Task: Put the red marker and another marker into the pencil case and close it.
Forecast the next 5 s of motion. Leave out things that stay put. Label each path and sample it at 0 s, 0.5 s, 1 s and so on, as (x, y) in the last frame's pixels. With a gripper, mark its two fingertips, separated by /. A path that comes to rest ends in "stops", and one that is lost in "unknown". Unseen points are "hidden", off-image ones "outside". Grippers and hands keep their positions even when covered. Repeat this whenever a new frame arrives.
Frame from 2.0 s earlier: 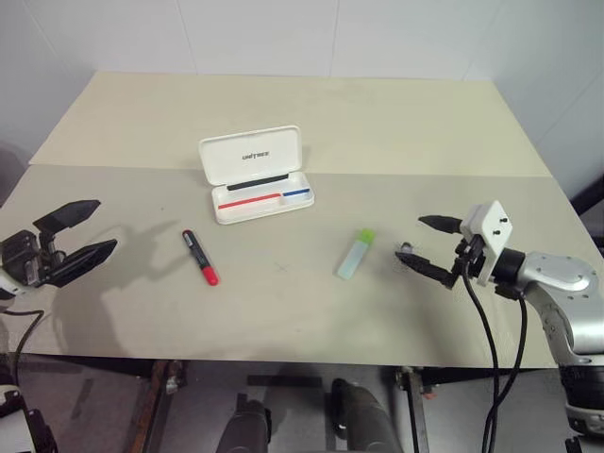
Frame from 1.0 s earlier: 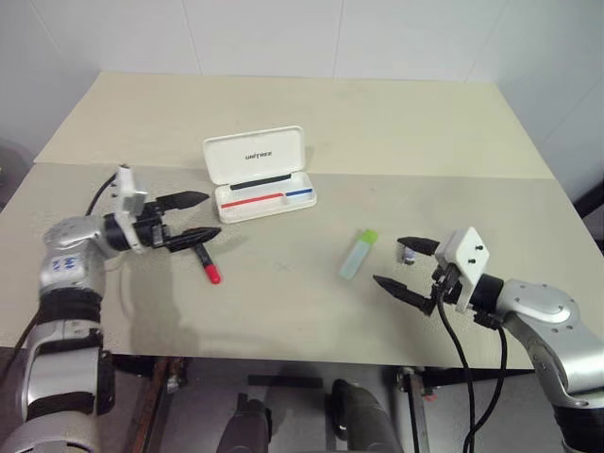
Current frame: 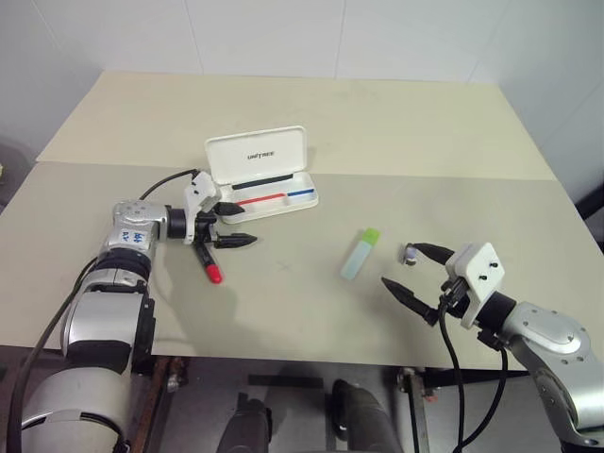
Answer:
white pencil case: (259, 175) (258, 172) (264, 192) (271, 205) (278, 218) (279, 227) (283, 236) (284, 238) (284, 238) (283, 237) (277, 244)
left gripper: (245, 210)/(258, 239) (250, 217)/(253, 224) (250, 230)/(251, 234) (249, 246)/(251, 251) (249, 262)/(250, 268) (248, 269)/(249, 275) (250, 276)/(251, 281) (253, 278)/(253, 290) (256, 277)/(254, 303) (259, 276)/(255, 317) (257, 280)/(253, 326)
right gripper: (412, 244)/(381, 277) (412, 242)/(381, 275) (416, 239)/(385, 272) (420, 237)/(389, 270) (425, 235)/(394, 268) (429, 237)/(398, 271) (433, 240)/(401, 274) (433, 239)/(401, 273) (427, 236)/(397, 271) (422, 234)/(393, 268) (421, 233)/(393, 269)

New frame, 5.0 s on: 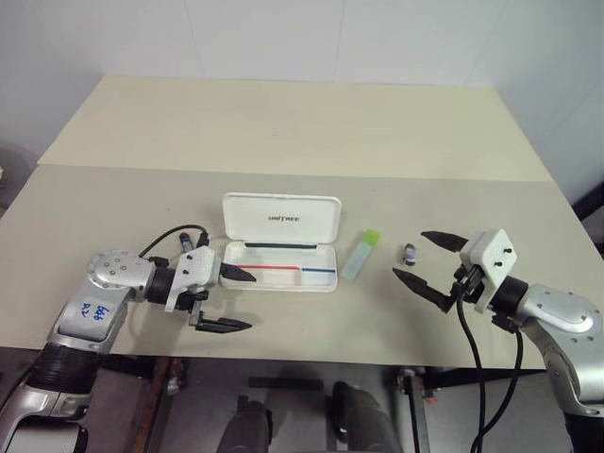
red and black marker: (196, 260) (196, 260) (196, 260) (196, 260) (192, 263) (163, 246) (159, 217) (238, 218) (258, 241) (273, 252) (289, 263)
left gripper: (257, 280)/(253, 326) (254, 226)/(270, 278) (173, 222)/(213, 224) (165, 246)/(202, 240) (173, 255)/(199, 248) (156, 233)/(168, 230) (161, 203)/(170, 205) (256, 208)/(257, 221) (279, 224)/(279, 245) (298, 226)/(296, 257) (317, 228)/(313, 269)
right gripper: (421, 233)/(393, 269) (420, 237)/(393, 273) (405, 226)/(382, 268) (390, 224)/(370, 269) (392, 223)/(370, 267) (395, 223)/(372, 265) (396, 225)/(373, 267) (396, 238)/(375, 280) (402, 237)/(378, 278) (406, 237)/(379, 277) (410, 238)/(379, 277)

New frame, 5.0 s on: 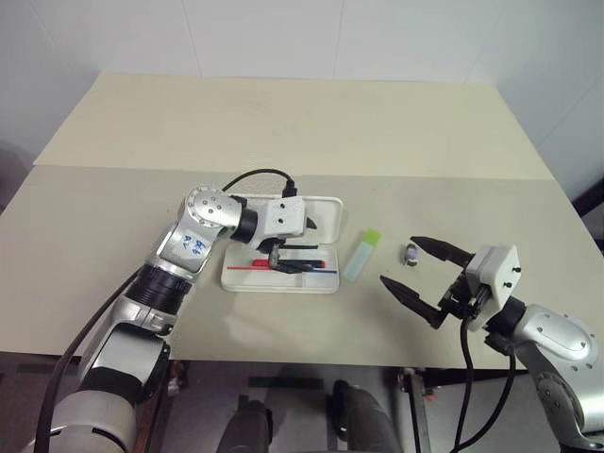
left gripper: (317, 228)/(313, 269) (282, 221)/(288, 267) (244, 223)/(255, 271) (213, 227)/(220, 279) (200, 226)/(207, 280) (199, 224)/(209, 280) (197, 222)/(209, 279) (195, 221)/(209, 277) (199, 216)/(211, 274) stops
right gripper: (410, 238)/(379, 277) (407, 232)/(372, 259) (397, 232)/(362, 255) (387, 231)/(350, 251) (380, 233)/(343, 250) (381, 236)/(346, 248) (380, 241)/(352, 250) (376, 247)/(362, 254) (401, 242)/(370, 253) (402, 229)/(370, 241) (391, 229)/(357, 245)

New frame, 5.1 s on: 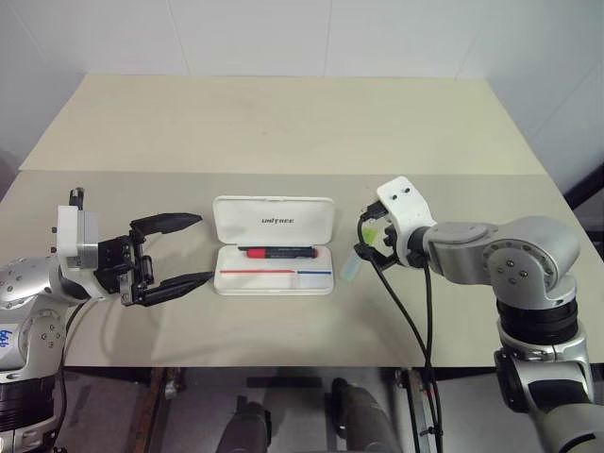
green-capped translucent marker: (359, 255) (361, 255) (361, 255) (358, 255) (358, 255) (360, 255) (359, 253) (359, 251) (366, 222) (363, 154) (330, 143)
left gripper: (202, 218)/(214, 274) (204, 219)/(217, 275) (207, 216)/(219, 272) (207, 219)/(220, 274) (208, 220)/(220, 275) (209, 221)/(221, 277) (206, 223)/(219, 279) (204, 225)/(217, 282) (205, 223)/(218, 281) (213, 219)/(224, 278) (209, 228)/(216, 287)
right gripper: (389, 229)/(354, 246) (394, 235)/(364, 253) (389, 231)/(357, 254) (375, 235)/(341, 248) (378, 244)/(344, 255) (377, 249)/(340, 254) (372, 252)/(345, 255) (368, 254)/(351, 255) (373, 229)/(360, 230) (370, 164)/(356, 169) (338, 145)/(324, 161)

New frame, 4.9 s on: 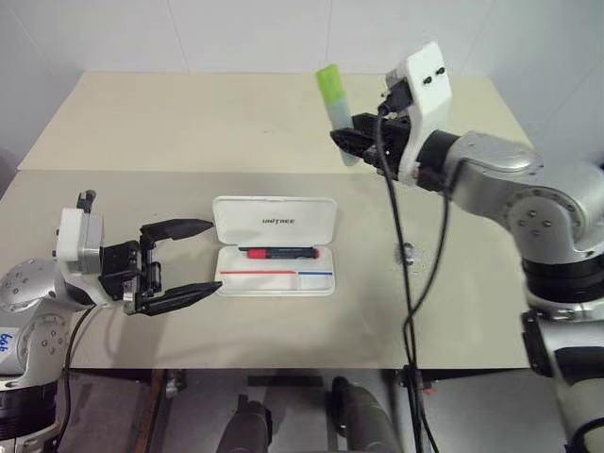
green-capped translucent marker: (338, 115) (298, 255) (255, 293) (241, 284) (228, 276) (236, 276) (242, 280) (246, 283) (247, 283) stops
left gripper: (214, 225)/(223, 283) (187, 243)/(191, 301) (159, 261)/(166, 318) (135, 257)/(146, 312) (128, 249)/(141, 305) (132, 252)/(144, 310) (146, 247)/(158, 305) (177, 241)/(186, 302) (217, 237)/(224, 300) (211, 239)/(220, 302) (186, 236)/(199, 296)
right gripper: (347, 120)/(330, 133) (302, 244)/(298, 272) (268, 283)/(265, 303) (255, 274)/(255, 291) (243, 266)/(243, 283) (245, 264)/(245, 286) (254, 260)/(254, 302) (278, 249)/(274, 304) (354, 214)/(329, 248) (404, 228)/(370, 247) (421, 243)/(383, 253)

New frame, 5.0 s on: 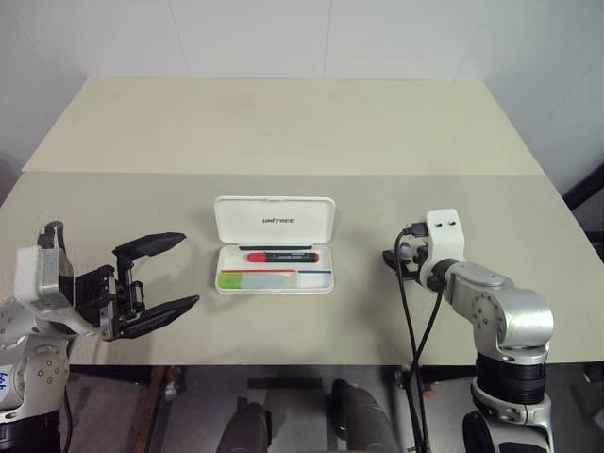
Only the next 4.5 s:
small wrapped eraser: (404, 254) (401, 255) (394, 247) (369, 244) (311, 277) (305, 278) (306, 277) (309, 277) stops
left gripper: (186, 236)/(199, 296) (183, 244)/(186, 303) (182, 240)/(185, 299) (181, 243)/(184, 302) (181, 253)/(182, 311) (198, 252)/(201, 307) (208, 246)/(210, 298) (201, 230)/(208, 280) (193, 209)/(204, 258) (183, 185)/(198, 232)
right gripper: (421, 243)/(383, 253) (410, 248)/(384, 256) (400, 243)/(388, 248) (373, 239)/(363, 246) (311, 270)/(307, 282) (304, 271)/(298, 284) (305, 269)/(299, 282) (319, 247)/(309, 272) (335, 223)/(320, 260) (351, 215)/(334, 263)

